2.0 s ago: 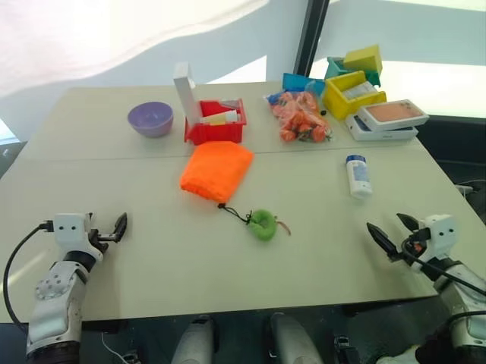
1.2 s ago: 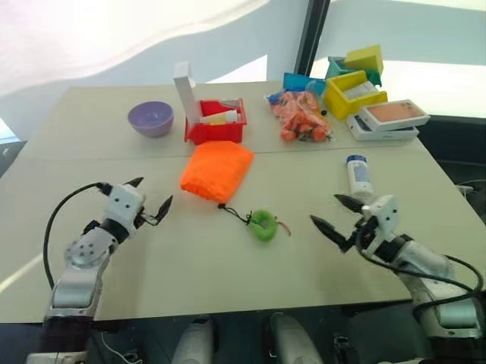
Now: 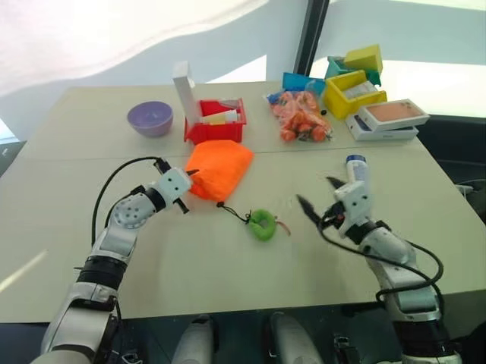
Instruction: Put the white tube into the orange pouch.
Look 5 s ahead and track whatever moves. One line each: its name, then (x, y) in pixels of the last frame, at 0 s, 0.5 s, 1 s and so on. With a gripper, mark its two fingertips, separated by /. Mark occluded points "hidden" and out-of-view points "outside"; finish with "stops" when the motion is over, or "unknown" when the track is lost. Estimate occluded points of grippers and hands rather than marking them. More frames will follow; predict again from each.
white tube with blue cap: (359, 177) (360, 176) (363, 174) (264, 183) (218, 206) (220, 189) (213, 189) (223, 185) (216, 178) (212, 182) (208, 185)
orange drawstring pouch: (218, 169) (216, 170) (216, 170) (208, 171) (208, 170) (202, 177) (197, 179) (204, 177) (208, 180) (206, 183) (204, 185)
green plush ring: (263, 225) (263, 225) (263, 225) (257, 224) (248, 220) (235, 213) (235, 213) (235, 212) (235, 211) hidden hidden
left gripper: (200, 170)/(193, 182) (199, 174)/(195, 185) (197, 177)/(195, 187) (188, 180)/(188, 183) (193, 183)/(194, 185) (193, 194)/(194, 196) (199, 196)/(200, 199) (209, 196)/(210, 199) (226, 200)/(227, 202) (223, 206)/(224, 208) (219, 211)/(220, 213)
right gripper: (296, 195)/(326, 177) (348, 184)/(372, 180) (355, 180)/(373, 177) (264, 197)/(279, 184) (220, 220)/(235, 205) (220, 202)/(236, 190) (215, 202)/(229, 190) (228, 201)/(242, 190) (226, 195)/(232, 181) (222, 196)/(228, 182) (217, 198)/(224, 184)

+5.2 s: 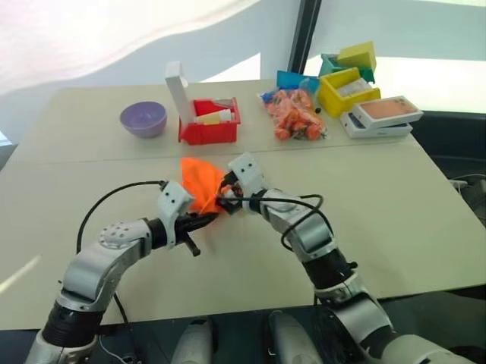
white tube with blue cap: (206, 187) (205, 186) (204, 189) (203, 192) (201, 189) (185, 189) (181, 189) hidden hidden hidden hidden
orange drawstring pouch: (203, 186) (201, 186) (199, 188) (197, 190) (195, 189) (181, 191) (178, 193) (183, 192) (190, 191) (197, 190) (196, 191)
green plush ring: hidden hidden hidden (241, 193) (239, 194) (237, 195) (236, 196) (251, 194) (271, 192) (291, 190) (281, 184)
left gripper: (218, 213)/(219, 215) (207, 204)/(208, 207) (201, 202)/(202, 204) (196, 199)/(197, 202) (194, 201)/(195, 204) (197, 213)/(197, 215) (188, 214)/(189, 216) (190, 201)/(196, 207) (195, 186)/(207, 196) (200, 171)/(219, 186) (235, 169)/(243, 194)
right gripper: (216, 199)/(222, 184) (214, 198)/(223, 189) (218, 197)/(223, 192) (221, 197)/(223, 195) (207, 204)/(210, 201) (197, 199)/(200, 196) (215, 206)/(227, 194) (238, 204)/(250, 193) (261, 199)/(269, 191) (285, 195)/(289, 190) (276, 191)/(280, 184)

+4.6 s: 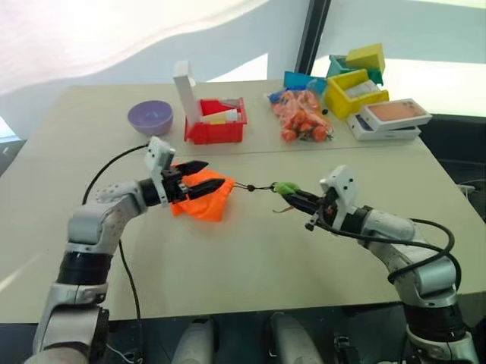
orange drawstring pouch: (197, 190) (196, 191) (198, 192) (197, 192) (197, 192) (197, 192) (197, 192) (194, 191) (187, 192) (182, 191) (182, 190)
green plush ring: (287, 189) (279, 183) (283, 172) (278, 171) (278, 172) (276, 173) (275, 174) (287, 170) (302, 165) (294, 170) (289, 197)
left gripper: (209, 163)/(226, 180) (241, 170)/(248, 197) (233, 176)/(240, 209) (236, 156)/(252, 184) (236, 159)/(256, 185) (237, 162)/(257, 186) (243, 170)/(251, 179) (235, 175)/(240, 180) (219, 187)/(225, 192) (200, 198)/(208, 206) (174, 207)/(195, 222)
right gripper: (281, 194)/(286, 188) (274, 190)/(279, 184) (276, 177)/(282, 171) (272, 176)/(278, 170) (272, 178)/(278, 172) (270, 179)/(276, 173) (269, 180)/(275, 174) (285, 174)/(291, 167) (303, 168)/(310, 162) (295, 173)/(301, 167) (284, 208)/(295, 192)

